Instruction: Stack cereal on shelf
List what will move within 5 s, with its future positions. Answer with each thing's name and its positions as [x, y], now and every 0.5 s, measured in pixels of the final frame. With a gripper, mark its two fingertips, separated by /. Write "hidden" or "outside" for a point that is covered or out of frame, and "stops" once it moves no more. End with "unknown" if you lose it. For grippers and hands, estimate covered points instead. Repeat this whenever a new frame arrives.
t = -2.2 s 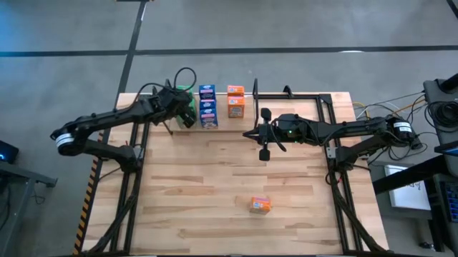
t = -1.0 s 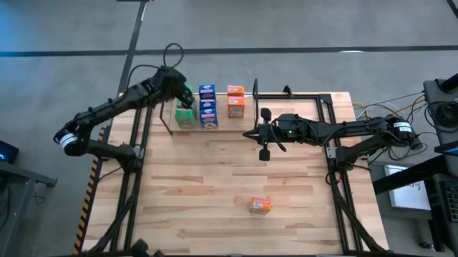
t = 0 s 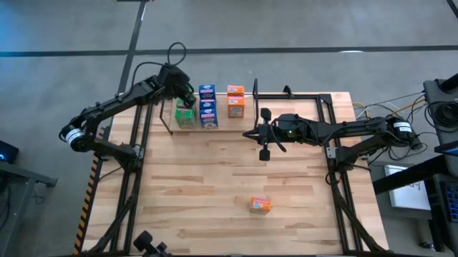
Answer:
robot's left gripper: [188, 88]/[188, 88] [190, 88]/[190, 88] [191, 90]/[191, 90] [195, 97]/[195, 97] [204, 150]/[204, 150] [202, 162]/[202, 162] stops
robot's right gripper: [242, 135]/[242, 135] [242, 135]/[242, 135] [242, 135]/[242, 135] [242, 135]/[242, 135] [242, 135]/[242, 135] [244, 138]/[244, 138] [245, 152]/[245, 152] [249, 175]/[249, 175] [254, 188]/[254, 188] [264, 186]/[264, 186] [264, 193]/[264, 193]

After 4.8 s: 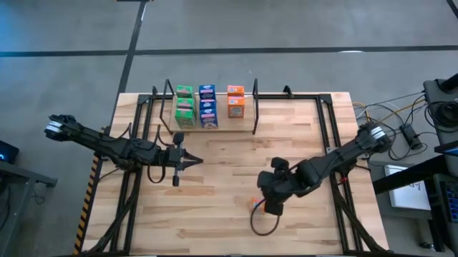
orange box: [260, 206] [260, 206] [260, 206] [260, 206] [256, 190] [248, 163] [240, 136] [237, 126] [238, 126] [237, 123] [237, 121]
robot's right gripper: [264, 190]/[264, 190] [265, 196]/[265, 195] [262, 213]/[262, 198] [261, 214]/[262, 200] [261, 210]/[261, 203] [256, 193]/[256, 187] [239, 142]/[239, 136] [239, 132]/[238, 126] [241, 125]/[240, 120] [237, 123]/[236, 118] [237, 120]/[237, 115]

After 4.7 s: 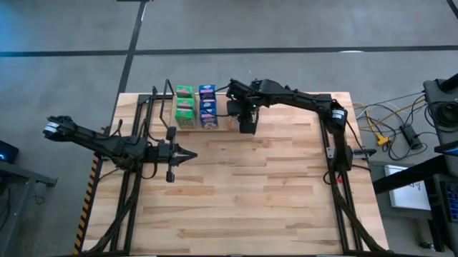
robot's right gripper: [238, 120]/[237, 115] [237, 119]/[237, 114] [237, 119]/[236, 111] [237, 118]/[237, 110] [233, 120]/[232, 112] [234, 119]/[234, 111] [235, 119]/[234, 110] [236, 119]/[235, 109] [229, 118]/[228, 110] [225, 135]/[224, 133] [233, 119]/[233, 119]

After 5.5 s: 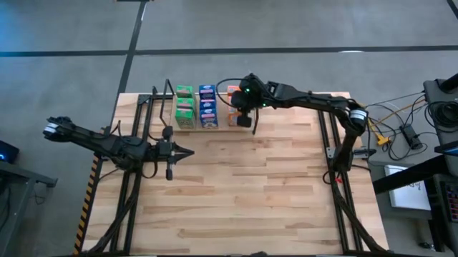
robot's left gripper: [195, 152]/[195, 152] [183, 149]/[183, 149] [174, 147]/[174, 147] stops
robot's right gripper: [232, 105]/[232, 105] [227, 119]/[227, 119] [251, 138]/[251, 138] [271, 143]/[271, 143] [287, 146]/[287, 146] [294, 148]/[294, 148] [301, 152]/[301, 152] [300, 149]/[300, 149] [295, 151]/[295, 151] stops

